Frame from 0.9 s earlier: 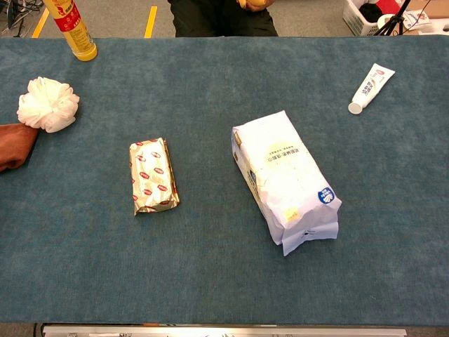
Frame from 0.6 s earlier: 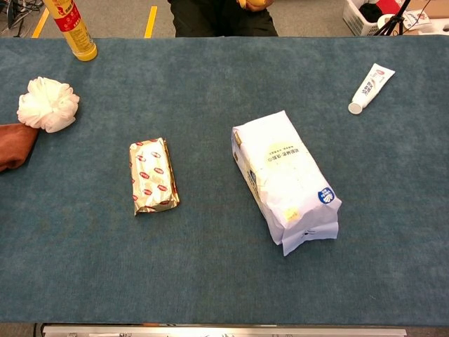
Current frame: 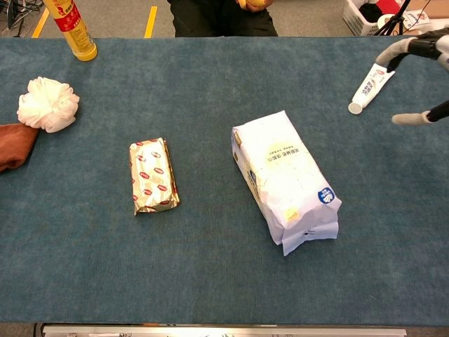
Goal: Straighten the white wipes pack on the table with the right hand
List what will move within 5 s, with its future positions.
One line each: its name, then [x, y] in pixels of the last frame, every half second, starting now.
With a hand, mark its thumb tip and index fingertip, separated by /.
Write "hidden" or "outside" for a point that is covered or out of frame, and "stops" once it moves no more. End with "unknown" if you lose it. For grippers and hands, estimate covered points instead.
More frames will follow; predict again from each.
right robot hand: [393, 119]/[377, 62] [325, 128]/[296, 85] [297, 135]/[263, 102] [295, 138]/[272, 116] [304, 131]/[284, 109] [315, 133]/[284, 94] [312, 137]/[294, 119] [315, 124]/[299, 108] [317, 129]/[292, 103] [316, 136]/[288, 111] [314, 122]/[299, 110]

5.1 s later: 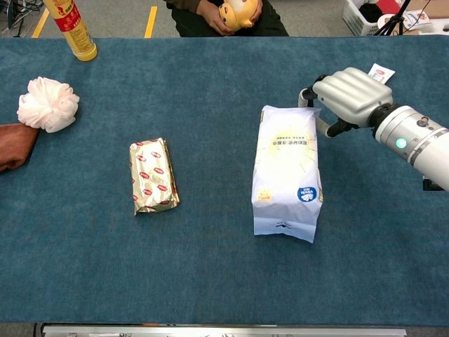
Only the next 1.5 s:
right robot hand: [314, 119]/[302, 110] [314, 113]/[304, 103] [317, 120]/[294, 86] [369, 120]/[346, 58]

